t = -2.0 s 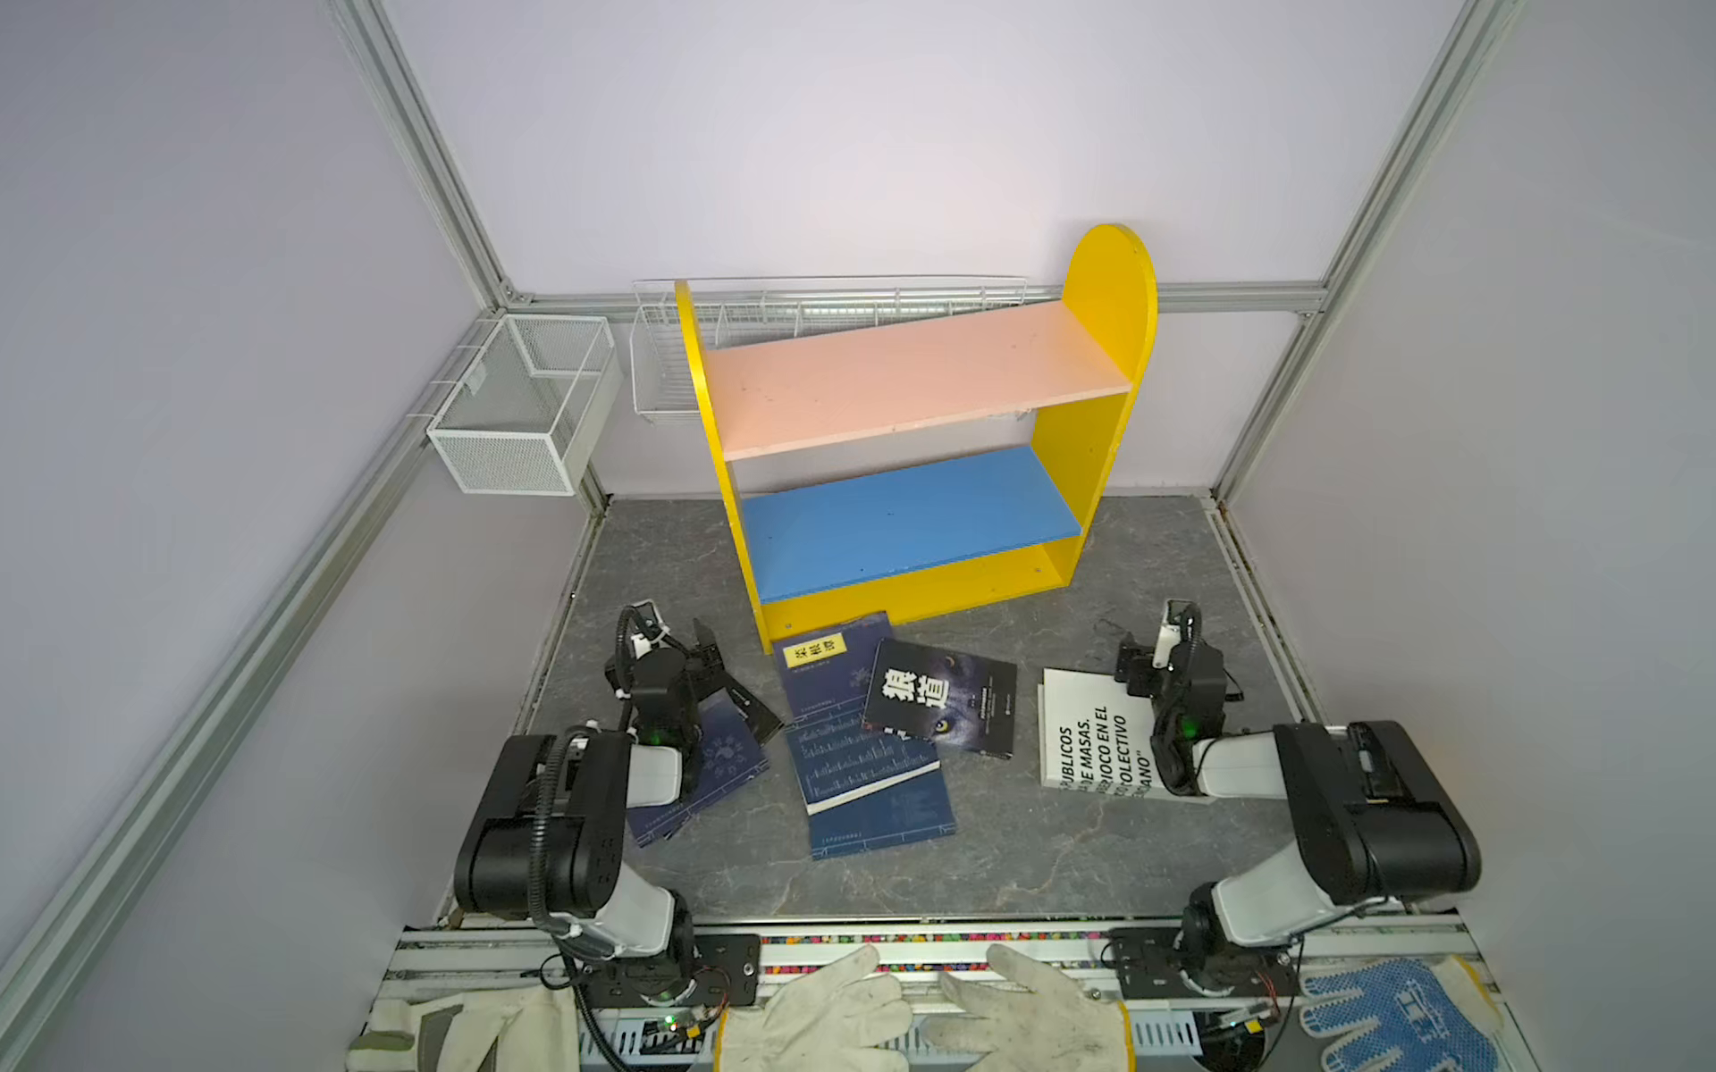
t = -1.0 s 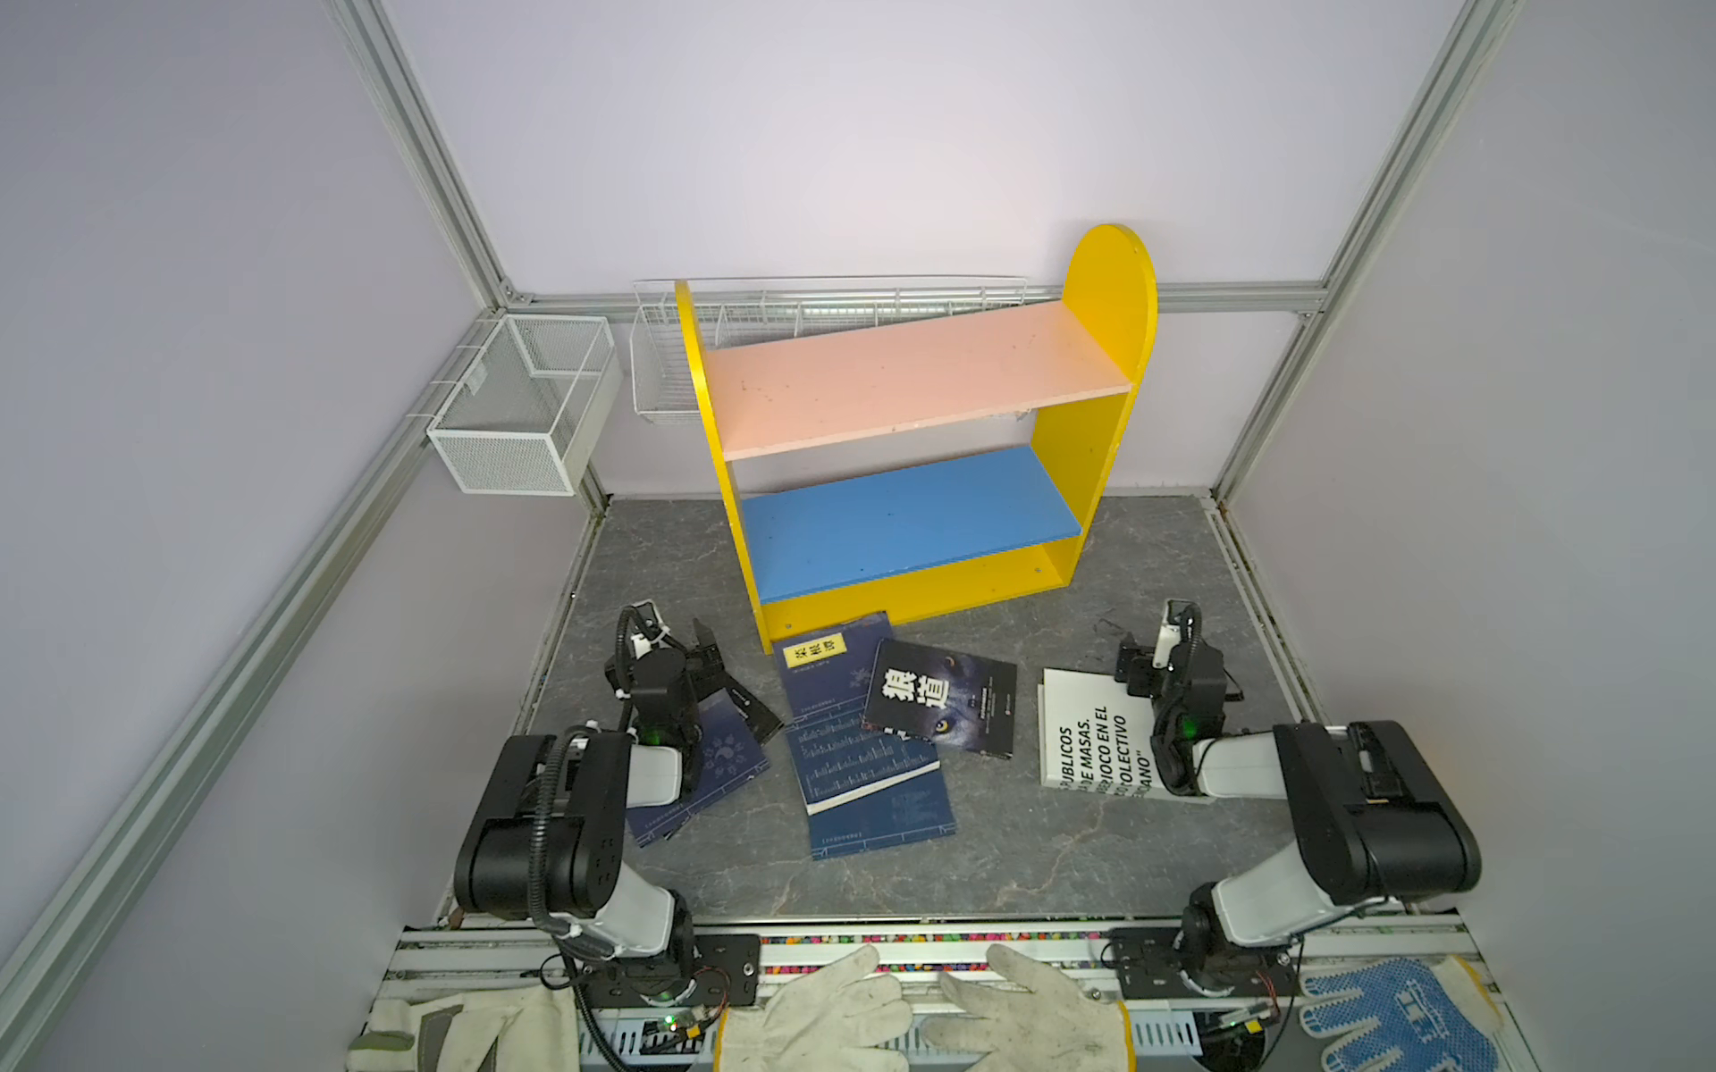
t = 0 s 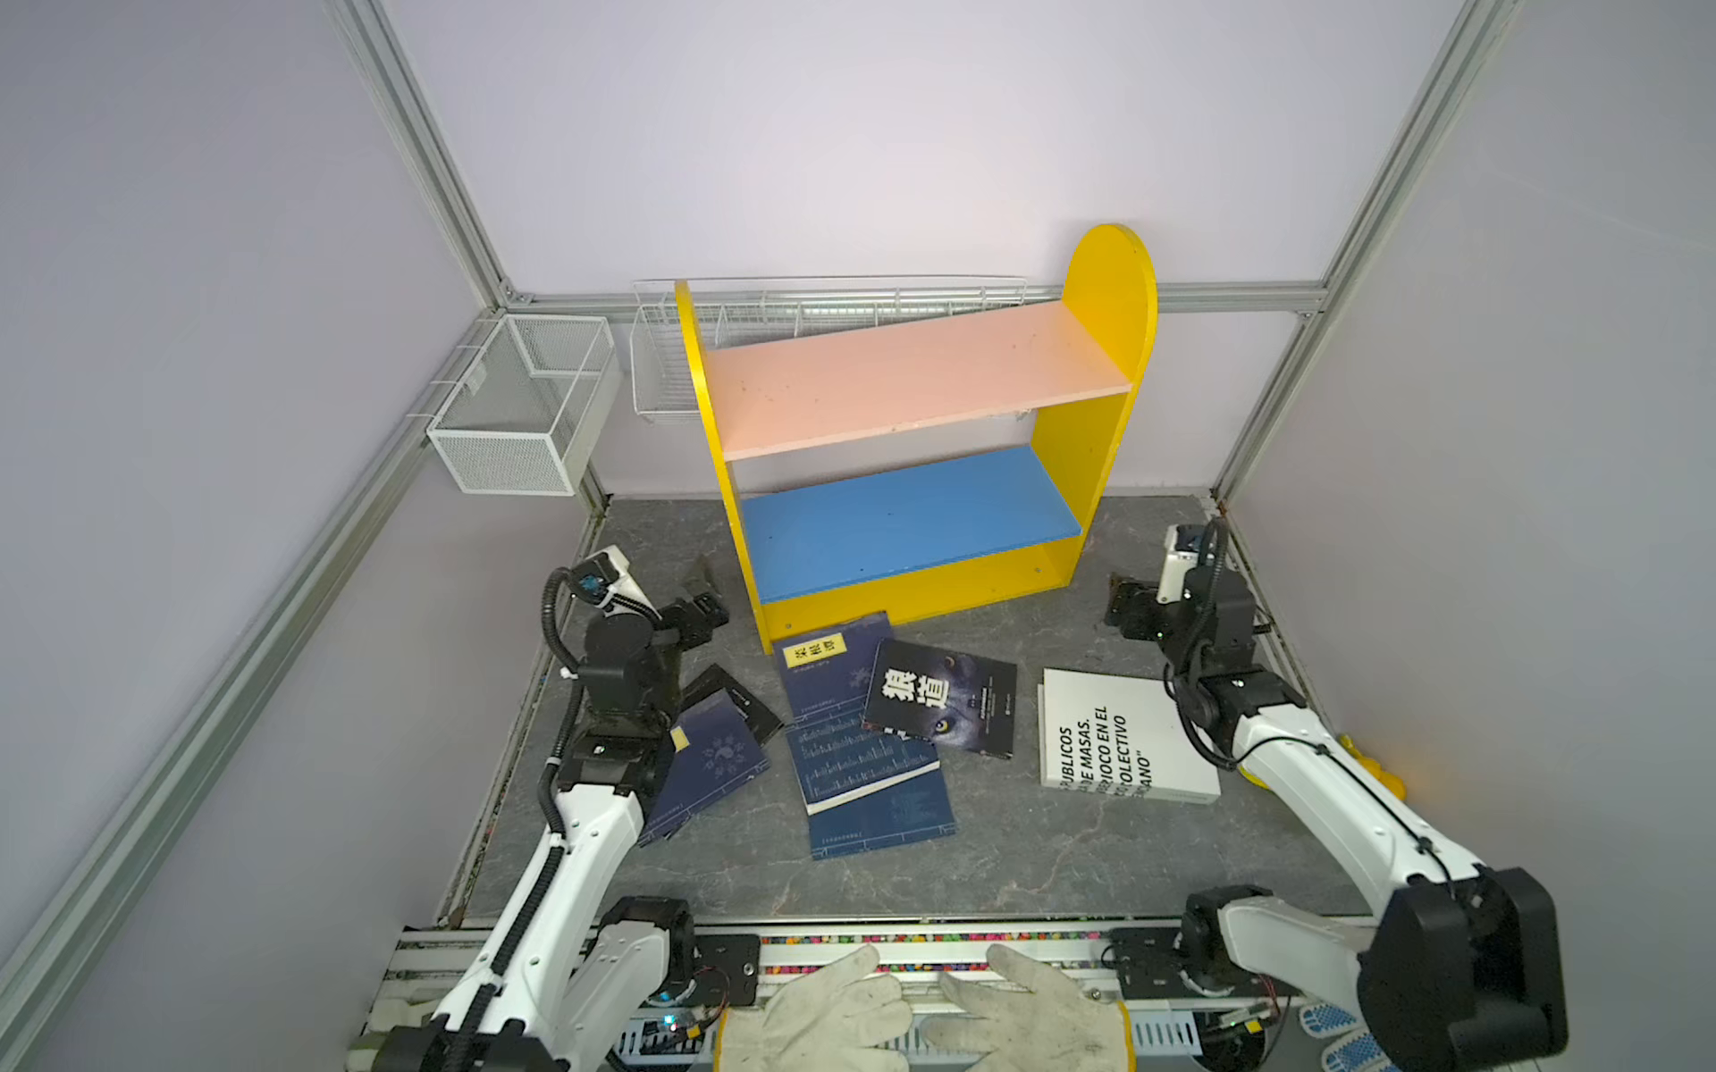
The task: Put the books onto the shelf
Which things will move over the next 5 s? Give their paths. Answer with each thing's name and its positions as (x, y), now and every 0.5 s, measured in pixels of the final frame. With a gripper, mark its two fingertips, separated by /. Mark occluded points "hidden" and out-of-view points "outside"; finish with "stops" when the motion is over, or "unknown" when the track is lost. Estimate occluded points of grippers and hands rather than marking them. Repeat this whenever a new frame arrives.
robot's left gripper: (638, 590)/(705, 561) (829, 677)/(880, 653) (875, 677)/(926, 659) (981, 695)/(1032, 694) (1028, 721)/(1077, 722) (1039, 725)/(1088, 724) (1045, 719)/(1095, 716) stops
robot's right gripper: (1112, 577)/(1173, 583) (973, 687)/(1026, 688) (1051, 663)/(1111, 679) (1157, 686)/(1214, 721) (1143, 701)/(1196, 735) (1140, 702)/(1193, 736) (1139, 702)/(1192, 736) (1139, 700)/(1191, 734) (1141, 703)/(1193, 738) (1159, 716)/(1214, 752) (1154, 717)/(1206, 756)

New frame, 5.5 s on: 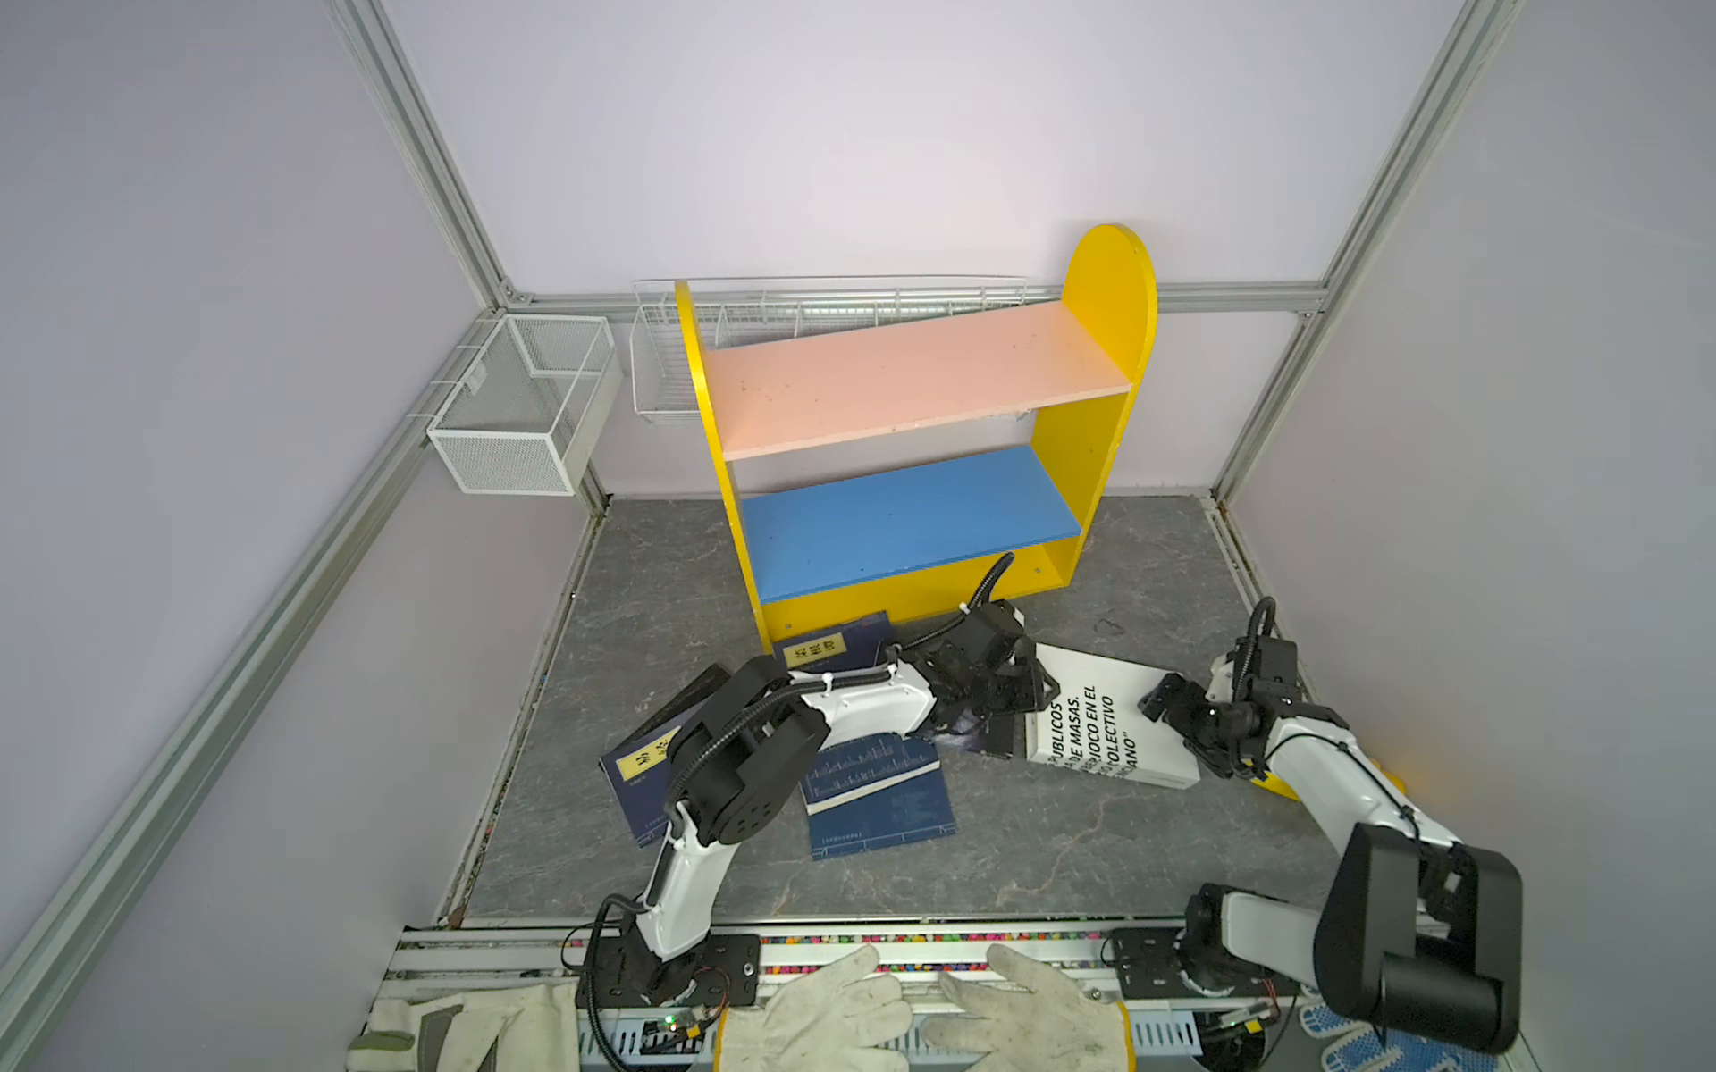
thick white book with black lettering: (1107, 716) (1097, 706) (1076, 690) (1017, 682) (974, 665) (964, 665) (954, 665) (948, 658) (949, 662) (960, 657) (963, 657)
robot's left gripper: (1041, 696)/(1063, 693) (1041, 683)/(1045, 682) (1047, 655)/(1050, 655) (994, 640)/(998, 640) (952, 627)/(956, 627) (933, 626)/(936, 625) (923, 624)/(927, 624) (930, 612)/(934, 611) stops
robot's right gripper: (1140, 704)/(1188, 743) (1130, 694)/(1174, 734) (1120, 660)/(1165, 693) (1105, 643)/(1156, 661) (1067, 652)/(1122, 653) (1046, 663)/(1103, 652) (992, 685)/(1045, 661) (977, 707)/(1033, 676) (948, 727)/(1004, 691) (929, 718)/(988, 686) (940, 702)/(983, 682)

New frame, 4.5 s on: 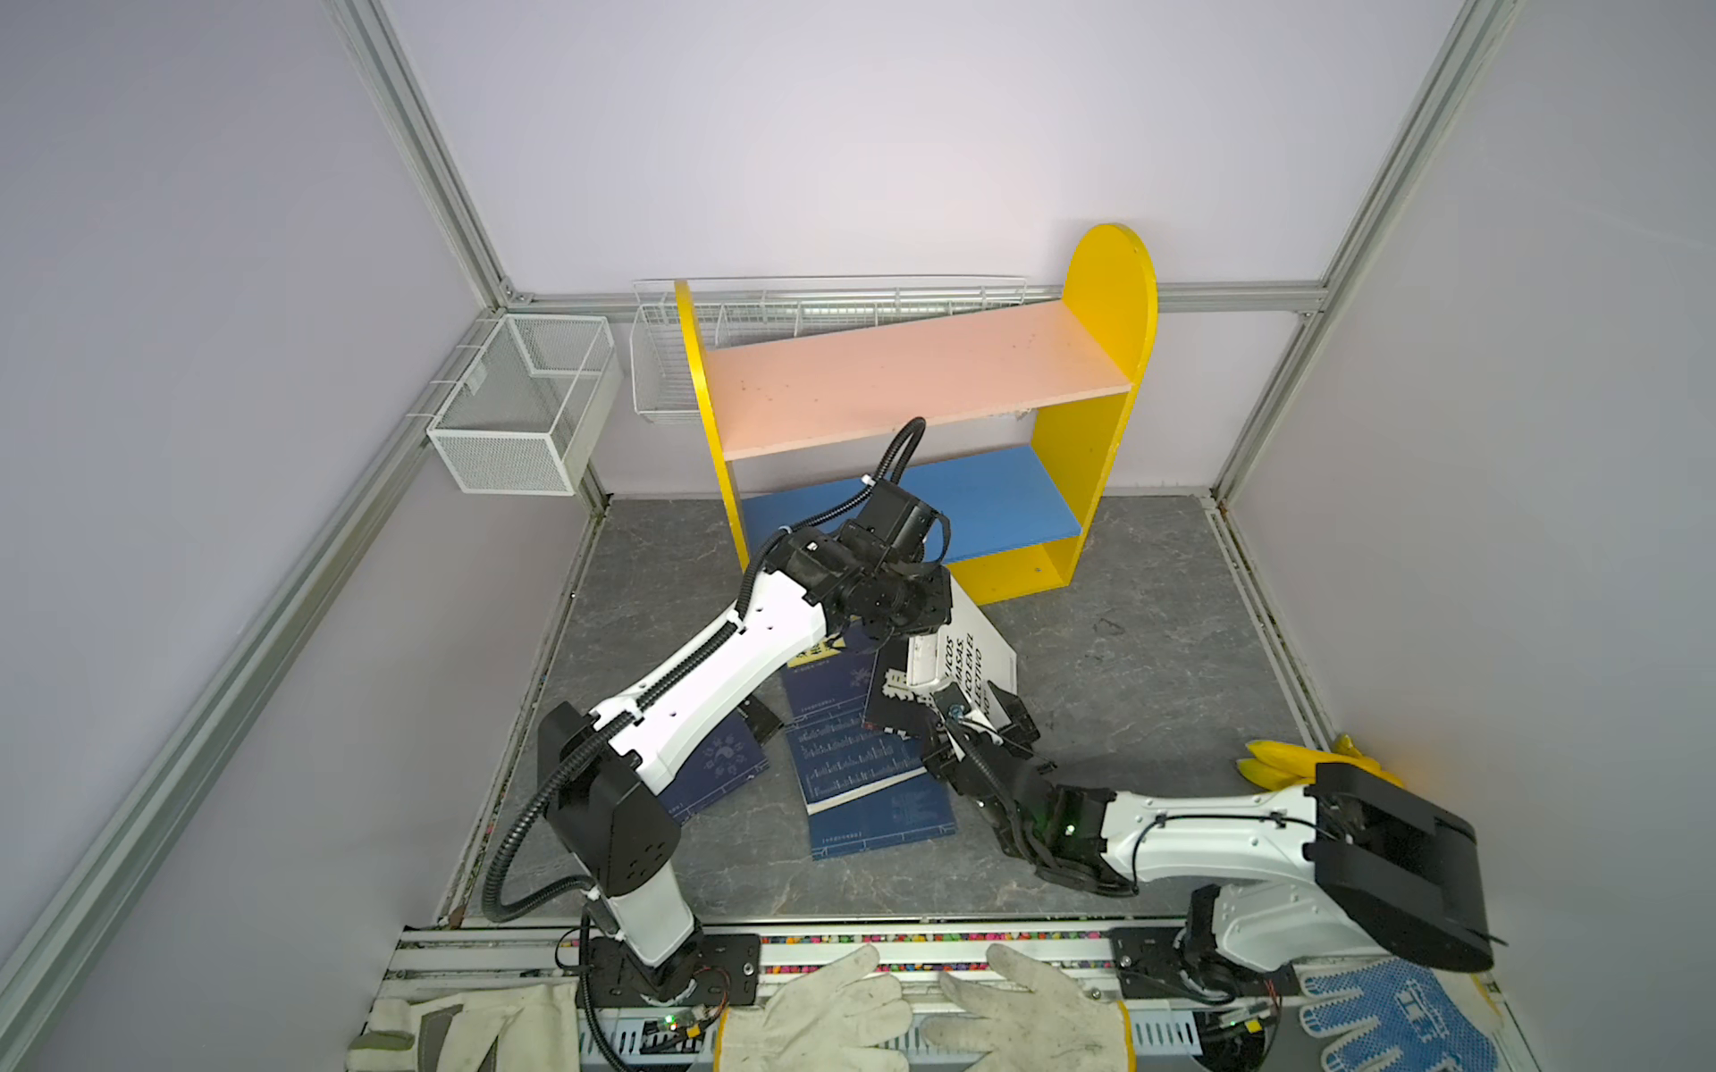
thick white book with black lettering: (960, 657) (963, 657) (963, 652) (953, 607) (930, 498) (808, 426) (798, 397) (781, 349) (764, 325) (749, 327) (743, 327)
robot's left gripper: (943, 619)/(947, 618) (942, 617)/(946, 616) (919, 607)/(961, 599) (834, 576)/(912, 569) (716, 535)/(803, 531) (613, 485)/(710, 463) (627, 476)/(713, 459) (625, 461)/(710, 447) (629, 448)/(711, 438) (663, 456)/(743, 465) (699, 446)/(770, 457)
robot's right gripper: (929, 718)/(988, 686) (940, 702)/(983, 682) (955, 692)/(985, 679) (960, 656)/(990, 642) (954, 540)/(988, 520) (814, 442)/(851, 419) (798, 408)/(835, 388) (797, 348)/(838, 332) (744, 356)/(783, 344) (748, 351)/(793, 340) (729, 363)/(782, 349)

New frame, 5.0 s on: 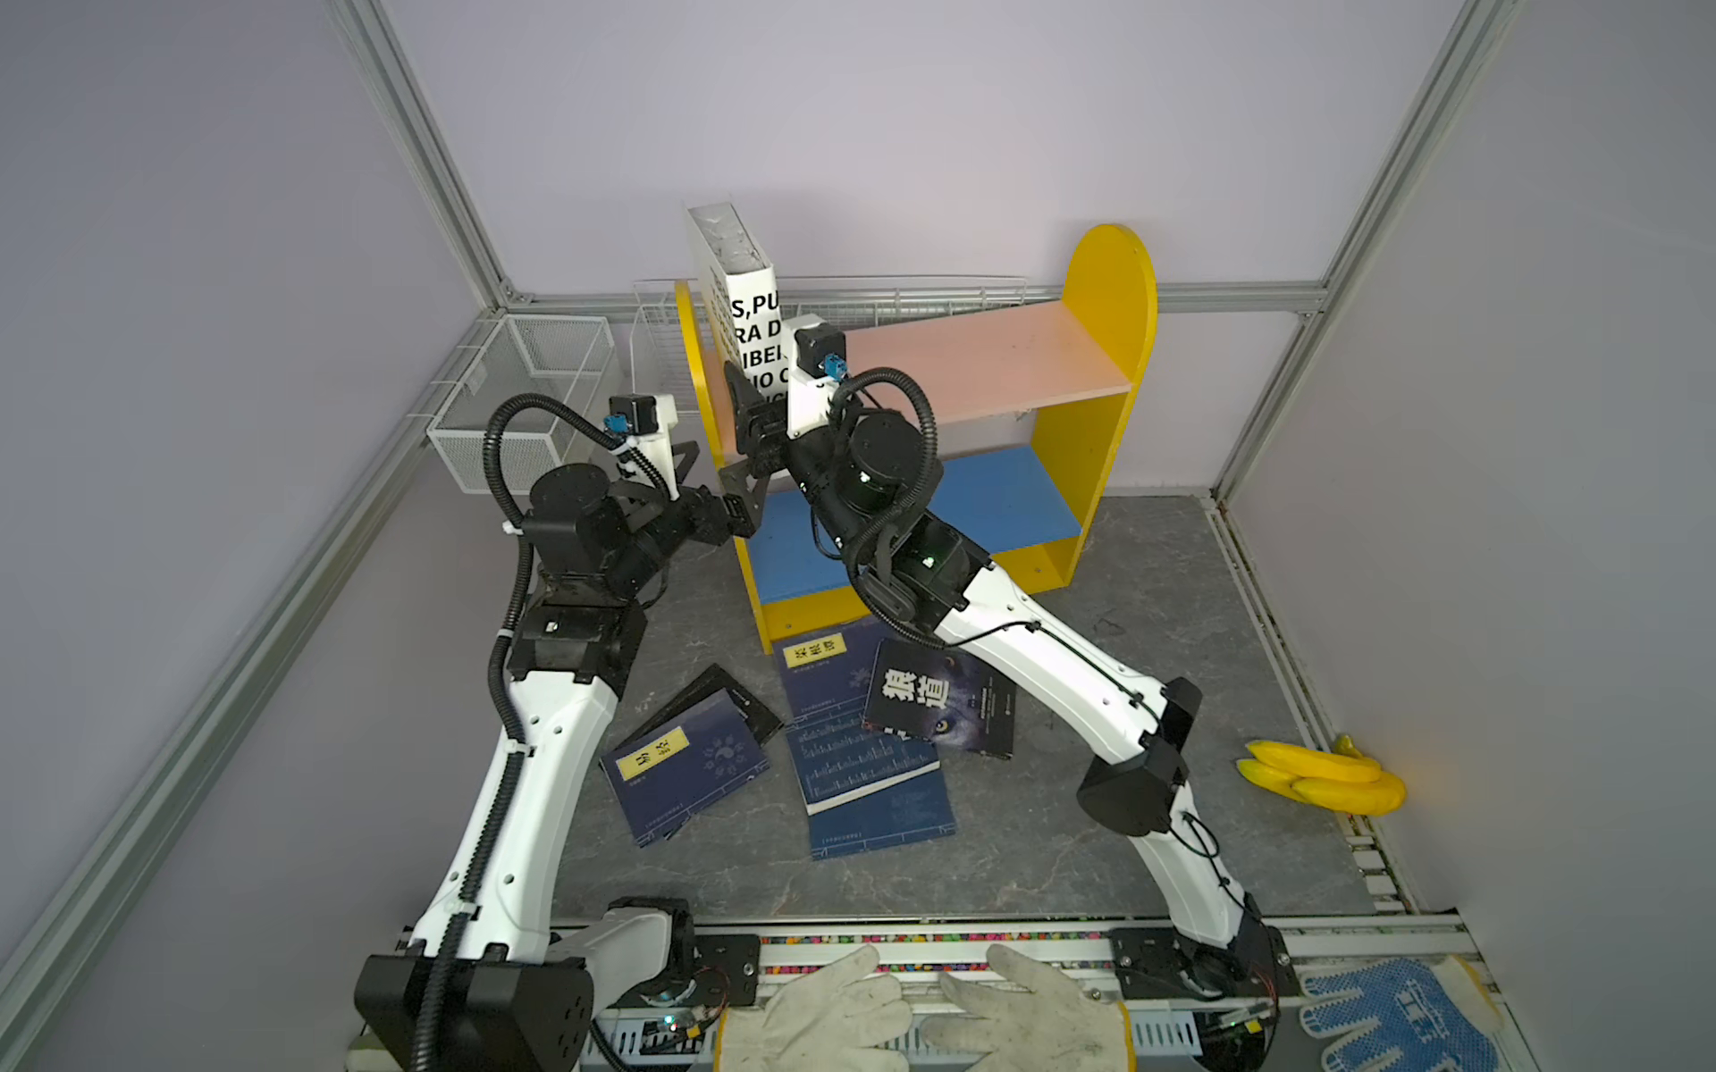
robot's left gripper: (699, 446)/(770, 457) (692, 435)/(764, 444) (663, 422)/(735, 422) (668, 448)/(741, 453) (655, 458)/(733, 467) (643, 449)/(722, 453) (634, 421)/(716, 423) (639, 409)/(720, 412) (664, 315)/(747, 324) (675, 291)/(751, 294) (700, 301)/(778, 304)
robot's right gripper: (729, 363)/(782, 349) (714, 370)/(769, 349) (714, 382)/(763, 361) (717, 380)/(768, 356) (718, 415)/(775, 378) (768, 385)/(835, 355) (765, 340)/(843, 312) (766, 364)/(835, 330) stops

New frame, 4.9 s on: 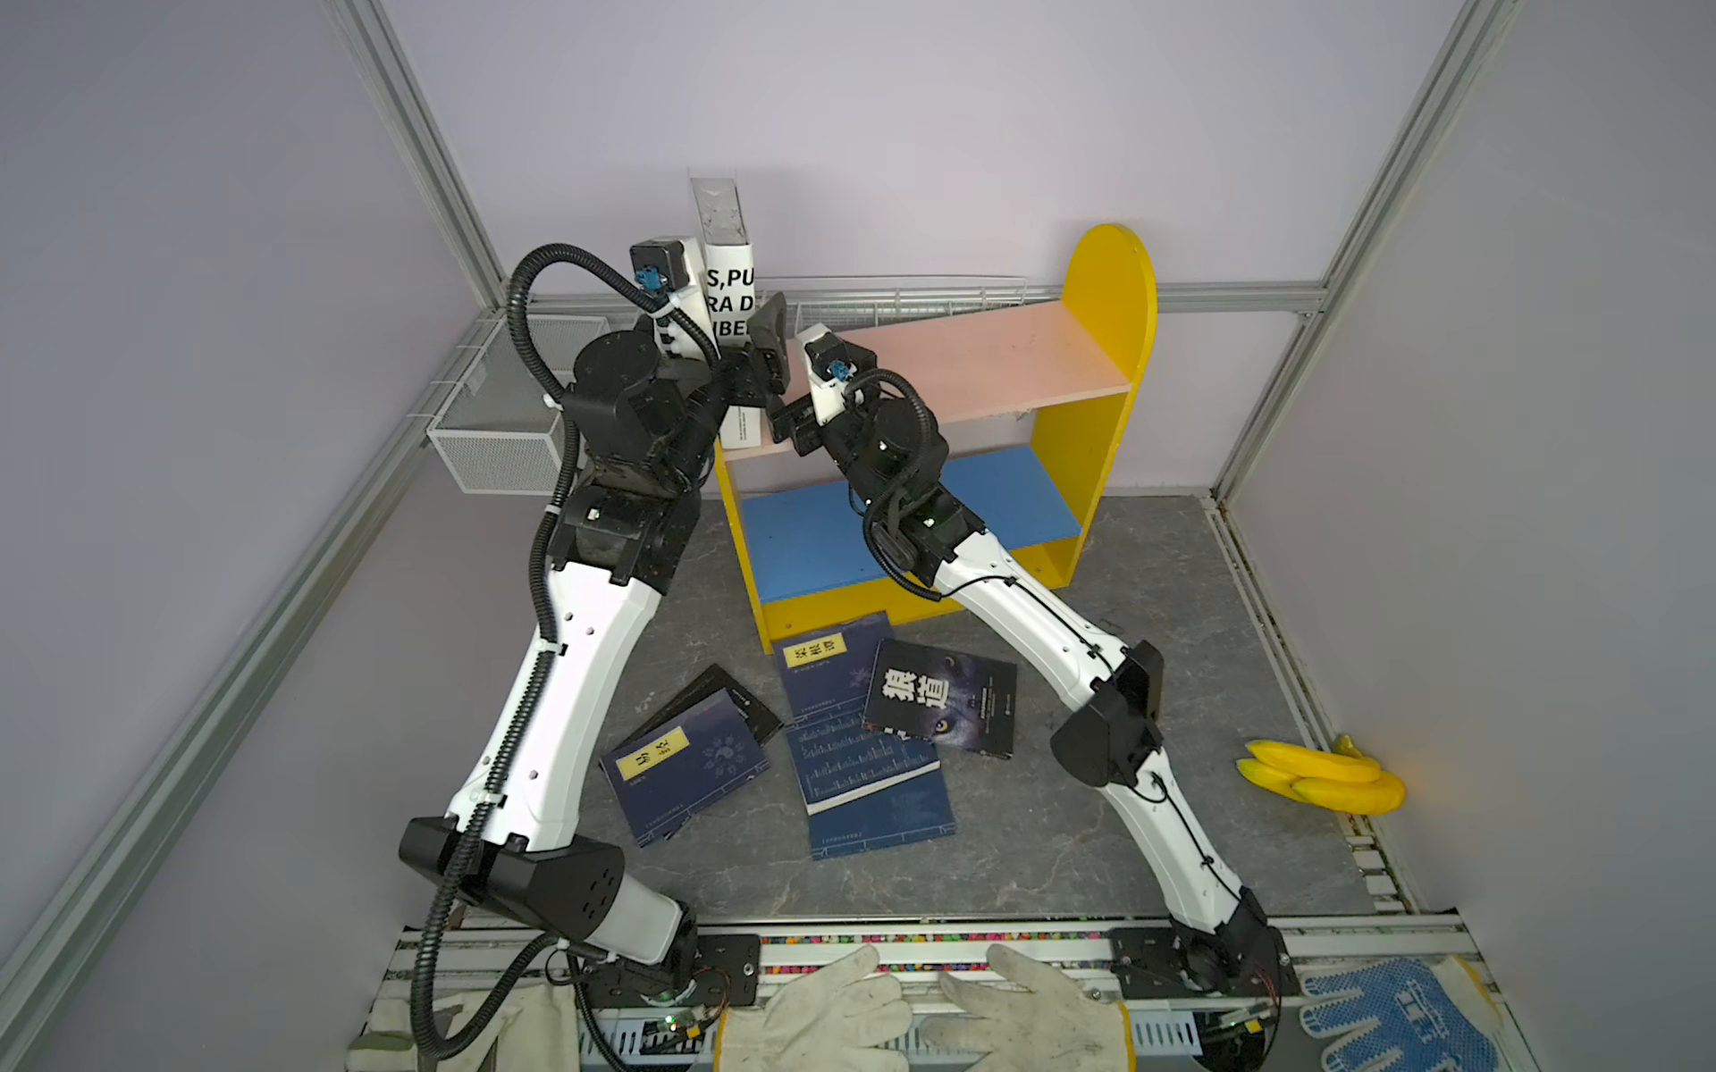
black book with wolf cover: (941, 697) (941, 697) (941, 697) (941, 697) (941, 697) (941, 697) (941, 697) (942, 695) (945, 688) (948, 661) (935, 603)
robot's left gripper: (707, 296)/(784, 300) (661, 319)/(749, 311) (634, 342)/(733, 331) (636, 410)/(733, 405) (748, 571)/(812, 563) (833, 675)/(885, 661) (850, 707)/(896, 691) (874, 701)/(910, 688) (884, 678)/(896, 673) (887, 660)/(892, 658) (872, 593)/(878, 592)
robot's right gripper: (756, 370)/(822, 335) (753, 374)/(818, 338) (772, 379)/(837, 344) (806, 397)/(873, 357) (903, 499)/(969, 459) (980, 633)/(1040, 633) (977, 698)/(1034, 708) (968, 708)/(1012, 717) (969, 704)/(1011, 712) (969, 674)/(1020, 688) (974, 656)/(1003, 673)

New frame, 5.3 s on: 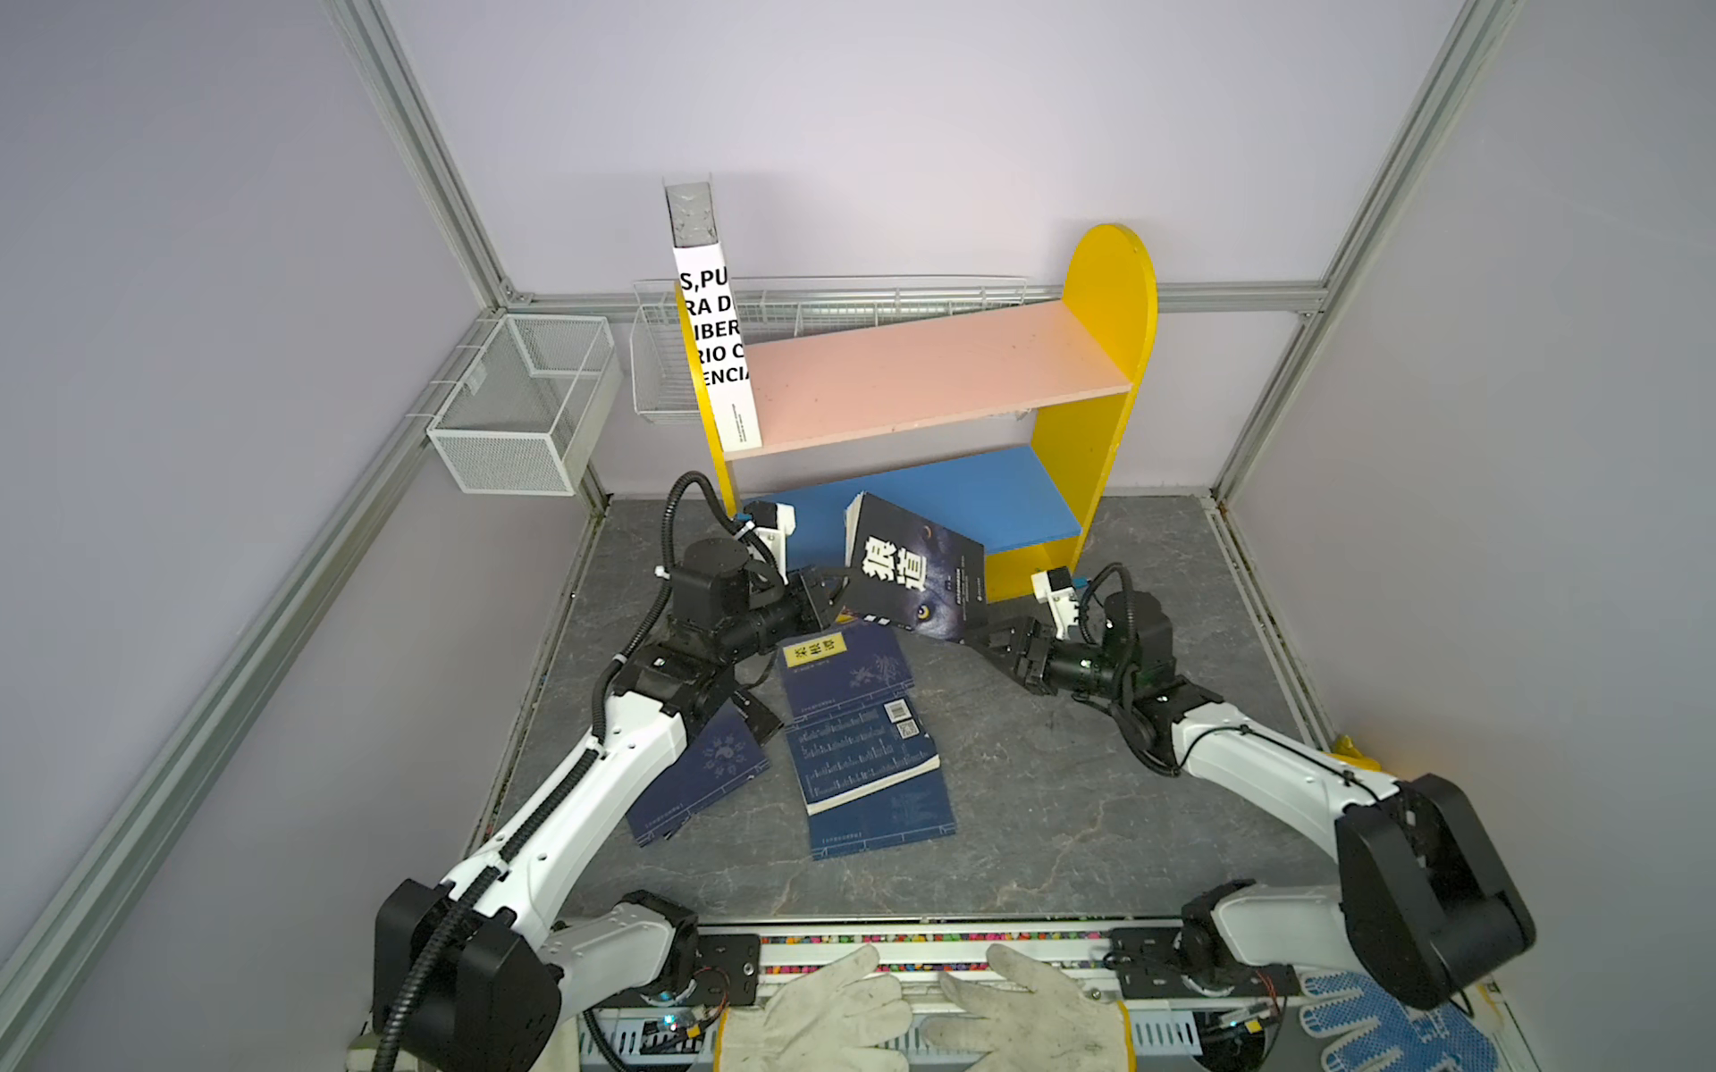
black book with wolf cover: (914, 568) (906, 557) (892, 555) (881, 549) (859, 567) (846, 563) (858, 544) (849, 539) (835, 540) (820, 541) (820, 544)
robot's left gripper: (851, 577)/(857, 575) (841, 573)/(846, 571) (826, 573)/(831, 571) (810, 565)/(815, 562) (729, 572)/(784, 547) (677, 609)/(739, 578) (695, 617)/(753, 587) (702, 624)/(758, 594) stops
robot's right gripper: (965, 637)/(983, 654) (953, 608)/(953, 629) (952, 601)/(949, 612) (947, 577)/(945, 582) (925, 556)/(927, 560) (915, 548)/(918, 552) (927, 528)/(929, 532) (907, 515)/(910, 520) (884, 524)/(888, 529) (882, 540)/(887, 546) (877, 536)/(900, 556)

